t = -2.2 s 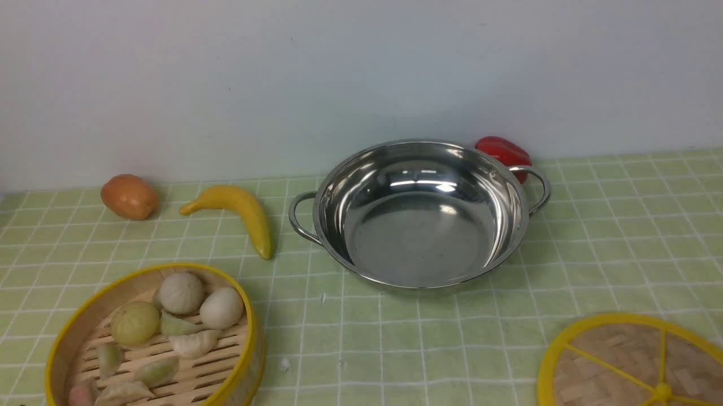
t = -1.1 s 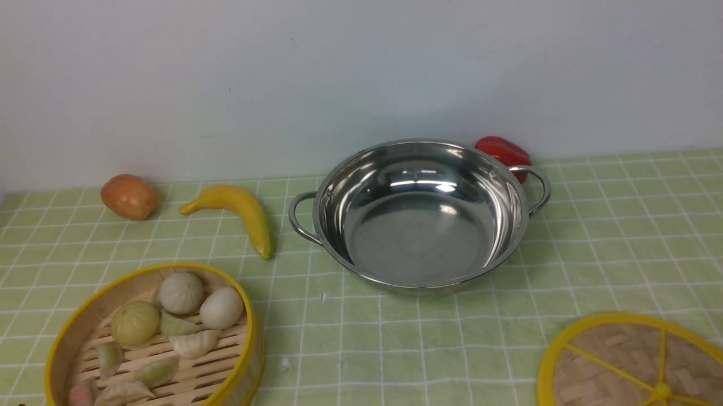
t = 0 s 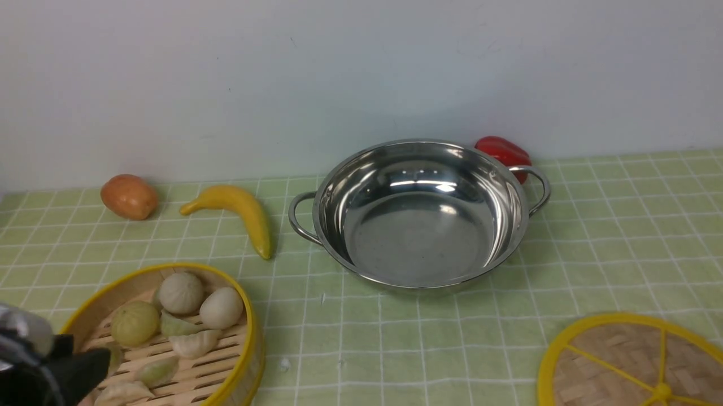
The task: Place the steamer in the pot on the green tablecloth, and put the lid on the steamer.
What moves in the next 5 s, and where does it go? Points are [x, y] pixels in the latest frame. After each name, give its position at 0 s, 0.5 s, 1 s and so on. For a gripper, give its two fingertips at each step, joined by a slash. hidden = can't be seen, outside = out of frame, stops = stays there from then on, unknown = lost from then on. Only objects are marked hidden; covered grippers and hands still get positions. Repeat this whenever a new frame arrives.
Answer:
bamboo steamer with dumplings: [155, 351] [155, 351] [155, 351] [155, 351] [152, 347] [164, 225] [218, 180] [302, 188] [386, 195] [420, 205] [420, 215]
robot's left gripper: [66, 345]/[99, 359] [154, 385]/[170, 402] [194, 368]/[213, 396] [205, 396]/outside outside [196, 302]/[199, 305] [334, 203]/[335, 208] [398, 231]/[397, 235] [413, 253]/[413, 257] [416, 255]/[415, 267] [396, 198]/[400, 240]

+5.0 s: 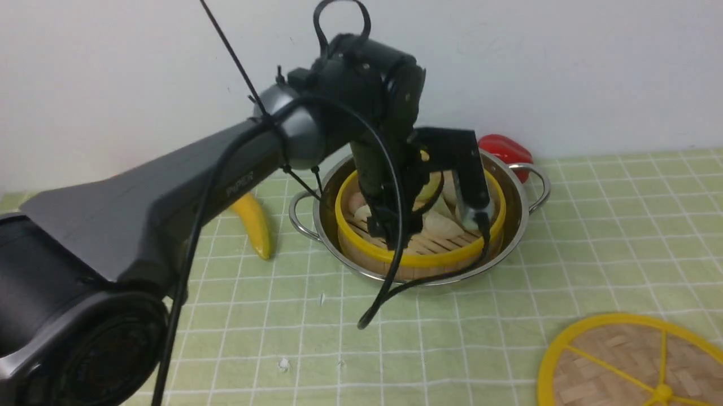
robot's left gripper: [396, 198]/[400, 240] [257, 68]/[263, 74] [162, 2]/[163, 2] [138, 30]/[143, 31] [15, 262]/[27, 264] outside outside outside stops

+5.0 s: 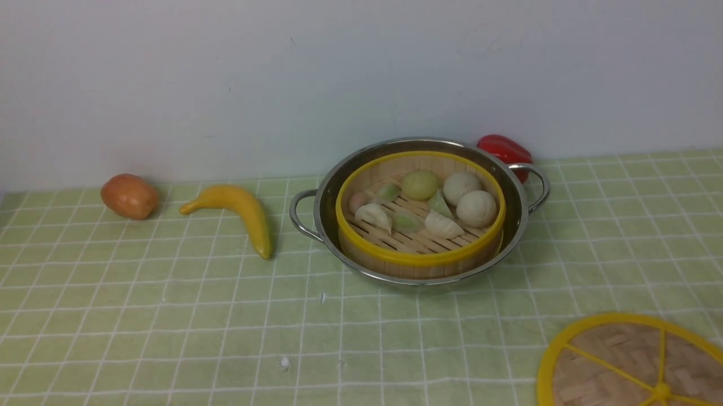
yellow-rimmed woven lid: [651, 392] [651, 392] [651, 392] [653, 390] [653, 390] [653, 390] [664, 368] [611, 274] [500, 177] [451, 168] [428, 176]
robot's right gripper: outside [687, 389]/[708, 375] [654, 396]/[673, 386] [660, 392]/[681, 382] [659, 391]/[680, 382] [656, 398]/[675, 390] [681, 394]/[695, 388] [631, 287]/[644, 281] [527, 152]/[538, 145] [440, 165]/[448, 157] [434, 158]/[442, 150]

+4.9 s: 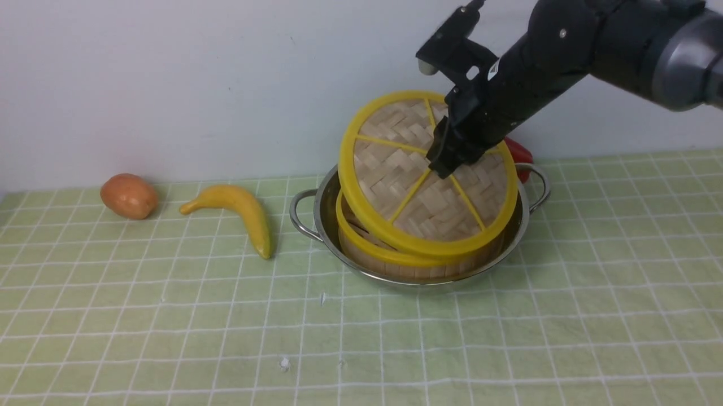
yellow-rimmed woven lid: [428, 174] [426, 184] [424, 189] [422, 192] [421, 199] stops
robot's right gripper: [436, 160]/[443, 152] [428, 170]/[435, 162] [424, 166]/[431, 159] [419, 170]/[425, 162] [416, 177]/[423, 169] [412, 142]/[432, 119] outside [470, 20]/[504, 12] outside outside outside

